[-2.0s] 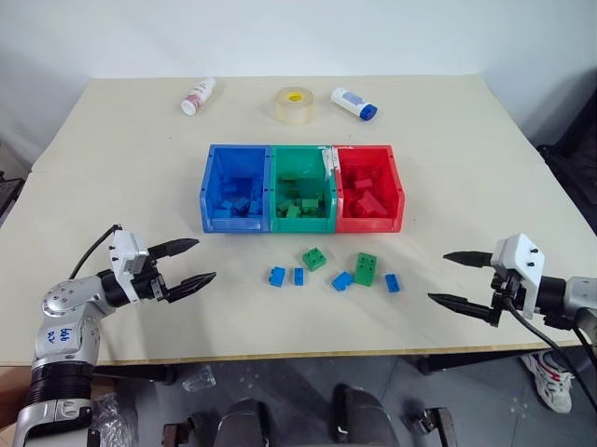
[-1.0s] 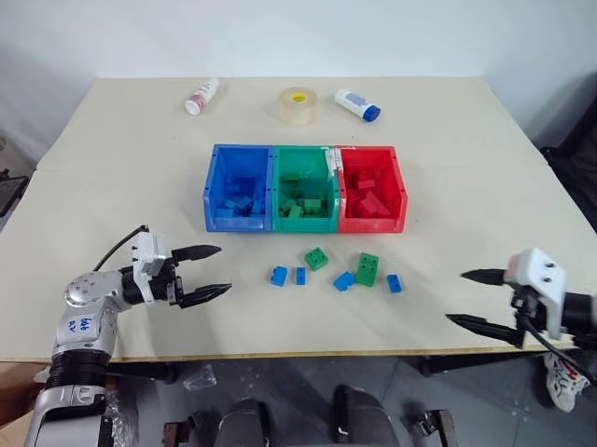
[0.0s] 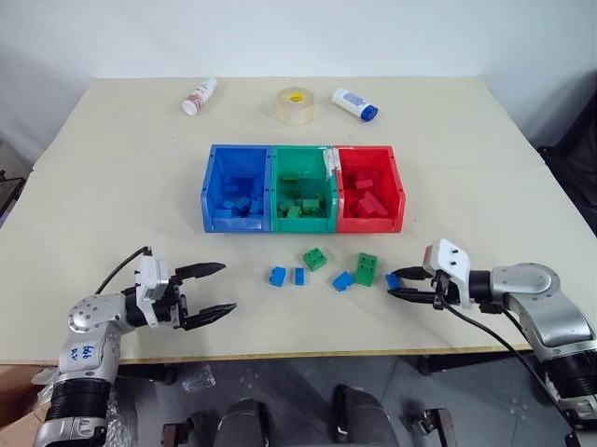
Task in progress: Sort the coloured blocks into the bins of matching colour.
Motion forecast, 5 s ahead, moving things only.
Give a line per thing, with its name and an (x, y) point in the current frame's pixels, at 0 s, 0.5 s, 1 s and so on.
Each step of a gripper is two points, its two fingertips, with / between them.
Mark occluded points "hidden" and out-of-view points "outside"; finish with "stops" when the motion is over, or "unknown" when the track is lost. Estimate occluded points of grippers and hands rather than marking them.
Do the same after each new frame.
small blue block: (393, 280) (338, 198) (230, 202) (237, 204) stops
long green block: (365, 268) (365, 268) (365, 268) (365, 268) (365, 268) (365, 268) (355, 255) (330, 222) (306, 189) (300, 182) (300, 182)
left gripper: (226, 265)/(237, 305) (232, 258)/(243, 298) (235, 252)/(246, 292) (237, 252)/(247, 291) (236, 253)/(245, 291) (238, 257)/(248, 297) (239, 259)/(250, 299) (240, 255)/(251, 295) (242, 251)/(253, 291) (241, 251)/(250, 291) (238, 254)/(245, 294)
right gripper: (391, 273)/(387, 291) (340, 191)/(332, 210) (248, 139)/(228, 171) (318, 200)/(304, 240) (424, 261)/(410, 299) (378, 254)/(368, 290) (353, 235)/(342, 270) (334, 194)/(319, 230) (316, 153)/(296, 190) (354, 205)/(340, 246) (402, 270)/(393, 311)

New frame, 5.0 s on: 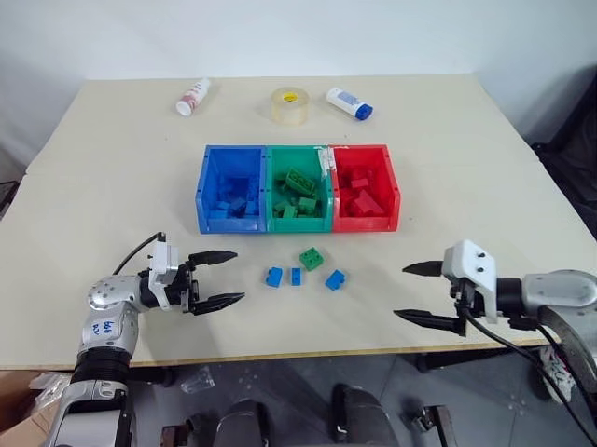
small blue block: (335, 280) (335, 279) (324, 258) (263, 189) (220, 188) stops
square green block: (312, 259) (312, 259) (312, 259) (312, 259) (312, 259) (312, 259) (312, 259) (302, 236) (288, 208) (281, 188) (282, 189)
left gripper: (238, 254)/(245, 294) (238, 263)/(246, 305) (235, 264)/(245, 305) (240, 257)/(250, 298) (243, 255)/(252, 296) (244, 257)/(251, 297) (242, 261)/(249, 301) (243, 260)/(251, 301) (246, 255)/(254, 296) (241, 259)/(250, 299) (217, 277)/(226, 320)
right gripper: (402, 270)/(393, 311) (332, 262)/(326, 297) (315, 246)/(310, 267) (262, 169)/(251, 194) (285, 174)/(267, 213) (342, 231)/(331, 271) (331, 249)/(322, 286) (320, 216)/(307, 251) (318, 180)/(300, 215) (338, 191)/(323, 230) (379, 255)/(376, 297)

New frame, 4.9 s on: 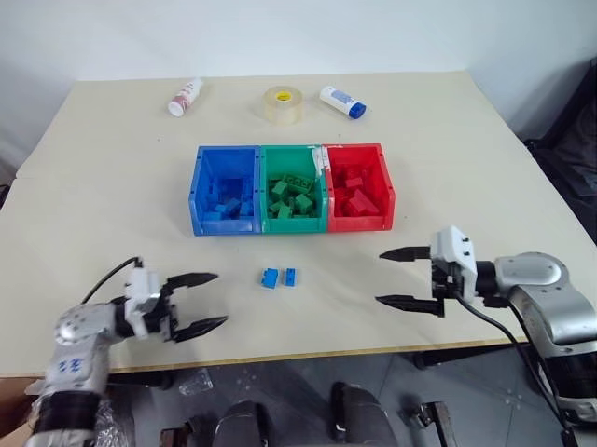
small blue block: (237, 204) (237, 204) (237, 204) (237, 204) (237, 204) (237, 204) (237, 204) (237, 204) (247, 203) stops
long green block: (298, 183) (308, 183) (308, 183) (308, 183) (308, 183) (308, 183) (308, 183) (308, 183) (313, 183) stops
small blue block: (217, 188) (223, 188) (223, 188) (223, 188) (223, 188) (223, 188) (223, 188) (223, 188) (229, 187) (230, 187) hidden
square green block: (280, 189) (290, 189) (290, 189) (290, 189) (290, 189) (290, 189) (290, 189) (290, 189) (295, 189) stops
small blue block: (276, 277) (276, 277) (276, 277) (265, 242) (255, 207) (246, 180) (246, 180) (246, 180) (251, 179) (253, 179) hidden
small blue block: (298, 277) (298, 277) (298, 277) (298, 277) (298, 277) (298, 277) (298, 277) (298, 277) (301, 275) (301, 272) (261, 190)
left gripper: (218, 276)/(228, 318) (211, 284)/(221, 329) (274, 261)/(282, 301) (260, 226)/(274, 261) (246, 191)/(267, 222) (229, 169)/(257, 195) (249, 207)/(271, 239) (270, 245)/(284, 284) (298, 250)/(307, 290) (308, 259)/(312, 281) (266, 181)/(276, 196)
right gripper: (379, 256)/(375, 298) (381, 250)/(378, 294) (378, 251)/(371, 295) (380, 246)/(372, 289) (382, 241)/(373, 283) (383, 237)/(373, 278) (380, 241)/(373, 282) (377, 244)/(373, 286) (385, 248)/(379, 291) (389, 247)/(381, 292) (387, 239)/(380, 283)

